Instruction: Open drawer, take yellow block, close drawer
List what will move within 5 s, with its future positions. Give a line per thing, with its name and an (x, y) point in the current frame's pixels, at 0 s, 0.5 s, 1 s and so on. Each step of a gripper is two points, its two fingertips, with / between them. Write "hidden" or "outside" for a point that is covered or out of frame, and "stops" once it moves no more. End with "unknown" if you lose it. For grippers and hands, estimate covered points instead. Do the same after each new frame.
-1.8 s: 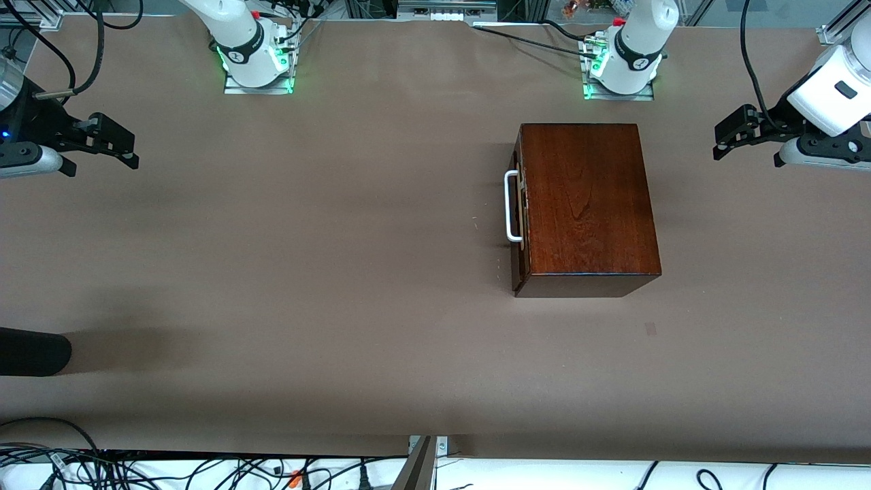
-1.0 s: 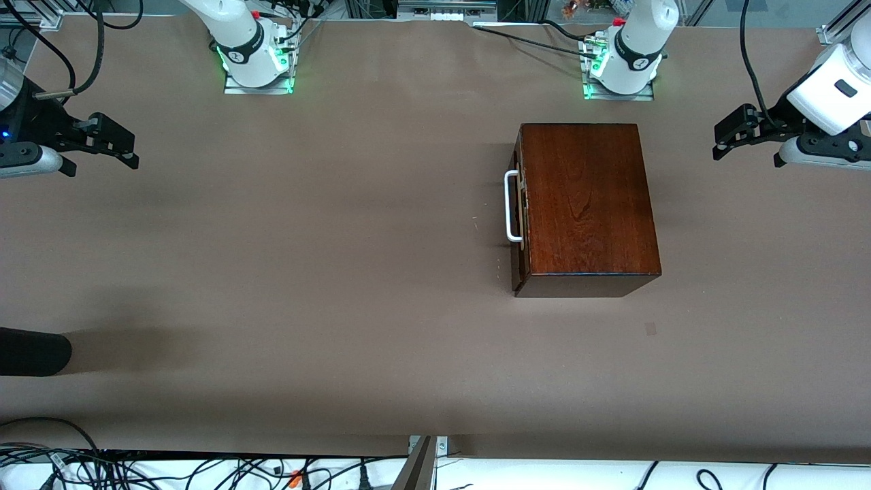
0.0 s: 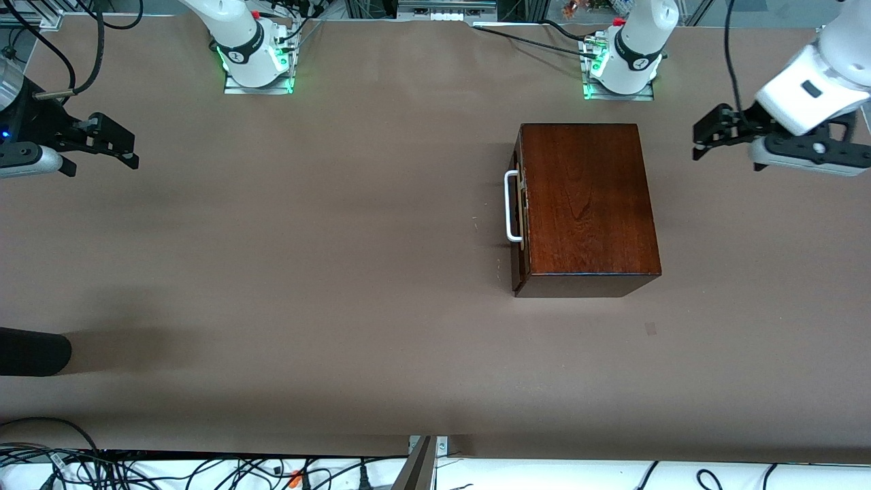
robot's left gripper: (695, 155)/(752, 165) (615, 157)/(670, 168) (483, 130)/(534, 134) (448, 140)/(490, 145) (451, 169)/(490, 171) (467, 187)/(505, 185) (475, 197)/(513, 195) (476, 209)/(513, 207) (480, 213)/(516, 212) (479, 216)/(514, 216) (473, 220)/(509, 219)

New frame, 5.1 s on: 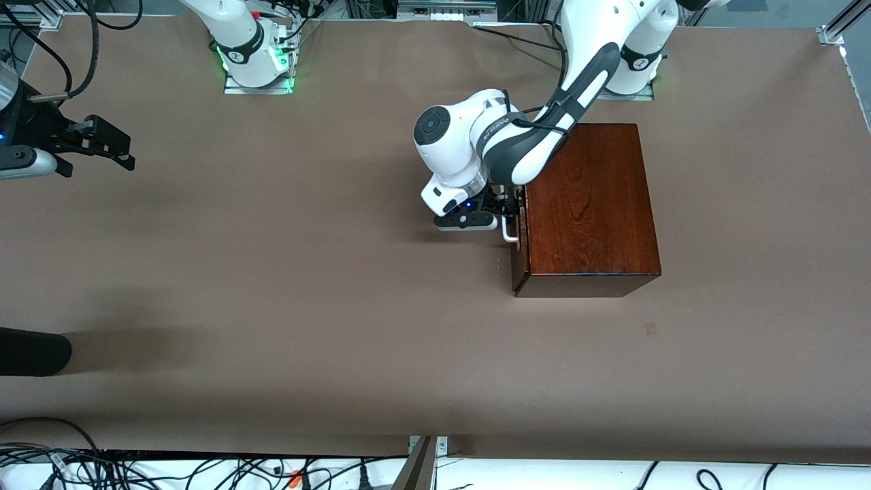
wooden drawer with white handle: (572, 208) (561, 208) (556, 208) (554, 208) (548, 208) (546, 208) stops
yellow block: hidden (525, 188) (523, 188) (520, 188) (515, 187) (513, 186) stops
robot's left gripper: (471, 220)/(508, 219) (460, 218)/(497, 218) (453, 217)/(490, 217) (450, 219)/(487, 217) (443, 219)/(480, 217) (441, 218)/(478, 216) (441, 218)/(478, 216) (441, 218)/(478, 216) (443, 220)/(479, 217) (432, 216)/(469, 215) (432, 216)/(469, 215)

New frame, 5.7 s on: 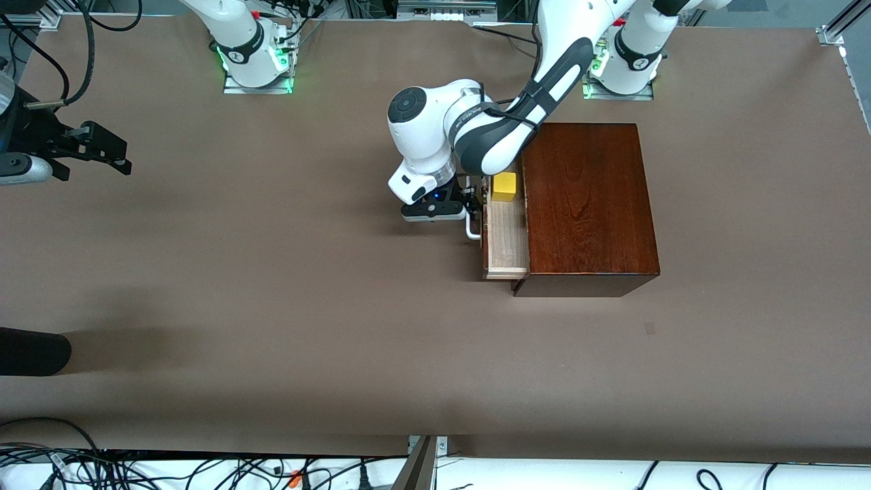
wooden drawer with white handle: (536, 208) (531, 208) (528, 208) (527, 208) (528, 208) (528, 208) (529, 208) (525, 208) stops
robot's left gripper: (434, 218)/(471, 216) (427, 216)/(463, 215) (427, 216)/(463, 215) (425, 215)/(462, 214) (425, 215)/(462, 214) (425, 215)/(462, 214) (427, 217)/(464, 216) (426, 216)/(462, 215) (396, 188)/(433, 190) (394, 187)/(433, 187) (440, 168)/(490, 159)

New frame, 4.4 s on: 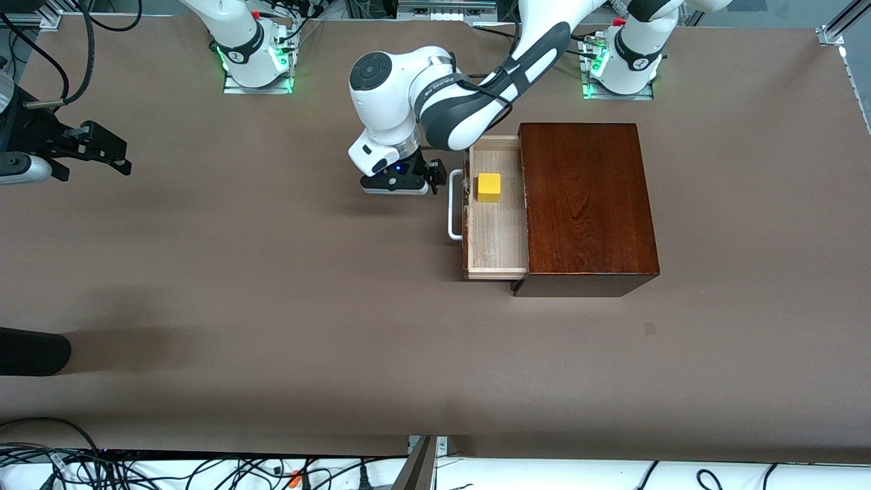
robot's left gripper: (396, 189)/(433, 190) (425, 170)/(474, 162) (540, 175)/(594, 164) (621, 168)/(675, 158) (686, 178)/(738, 174) (691, 178)/(745, 179) (696, 180)/(751, 185) stops
robot's right gripper: (69, 175)/(127, 170) (70, 175)/(127, 170) (90, 183)/(145, 176) (154, 160)/(205, 140) (298, 133)/(336, 98) (425, 162)/(445, 125) (476, 186)/(483, 151) (485, 200)/(487, 166) (485, 203)/(485, 170) (485, 207)/(485, 174) (485, 205)/(485, 183)

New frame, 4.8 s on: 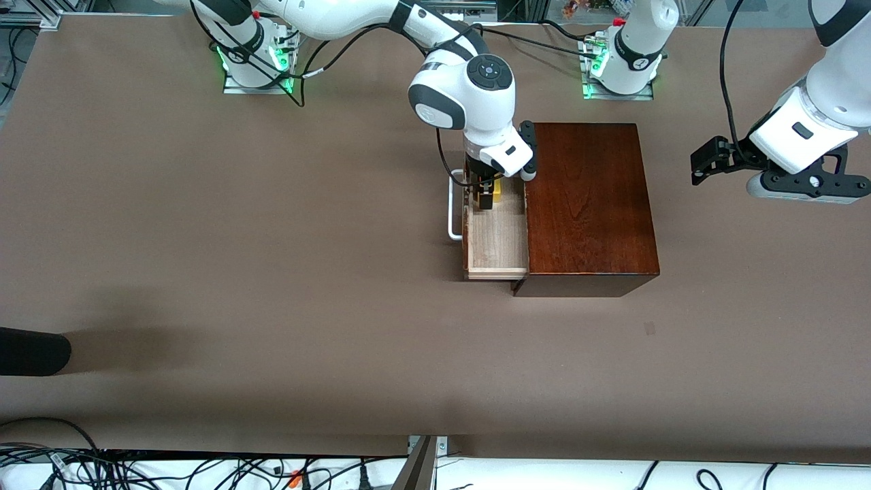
yellow block: (489, 186) (488, 190) (482, 187) (456, 180) (346, 225) (242, 259) stops
robot's left gripper: (695, 180)/(751, 184) (696, 181)/(752, 185) (696, 181)/(752, 185) (696, 181)/(752, 185) (675, 176)/(731, 184) (608, 166)/(660, 181) (508, 133)/(550, 160) (446, 131)/(469, 169) (450, 163)/(449, 203) (455, 175)/(447, 213) (453, 182)/(446, 218)
robot's right gripper: (485, 208)/(485, 177) (485, 204)/(485, 185) (478, 196)/(479, 175) (447, 189)/(455, 167) (322, 246)/(341, 223) (222, 261)/(247, 242) (216, 257)/(240, 246) (228, 251)/(249, 246) (227, 256)/(247, 253) (212, 261)/(245, 256) (171, 259)/(213, 252)

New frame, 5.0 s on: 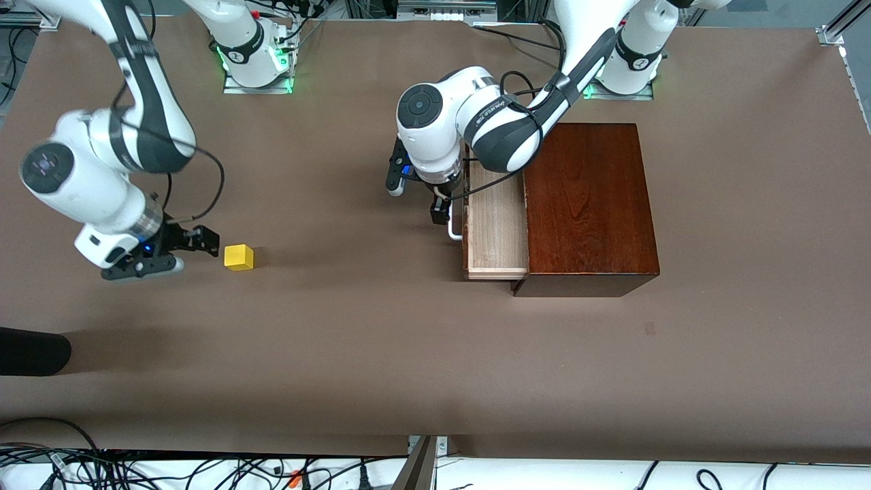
wooden drawer with white handle: (519, 208) (519, 208) (534, 208) (548, 208) (561, 208) (574, 208) stops
robot's left gripper: (453, 182)/(446, 218) (460, 184)/(454, 220) (475, 186)/(471, 223) (497, 190)/(495, 228) (511, 191)/(511, 229) (520, 192)/(522, 231) (494, 187)/(505, 223) (464, 164)/(501, 189) (572, 169)/(629, 176) (672, 156)/(729, 160) (703, 169)/(757, 175)
robot's right gripper: (171, 259)/(213, 253) (126, 200)/(177, 193) (103, 175)/(157, 168) (100, 168)/(154, 162) (98, 166)/(152, 159) (97, 165)/(151, 158) (93, 170)/(148, 164) (91, 173)/(146, 167) (89, 174)/(143, 168) stops

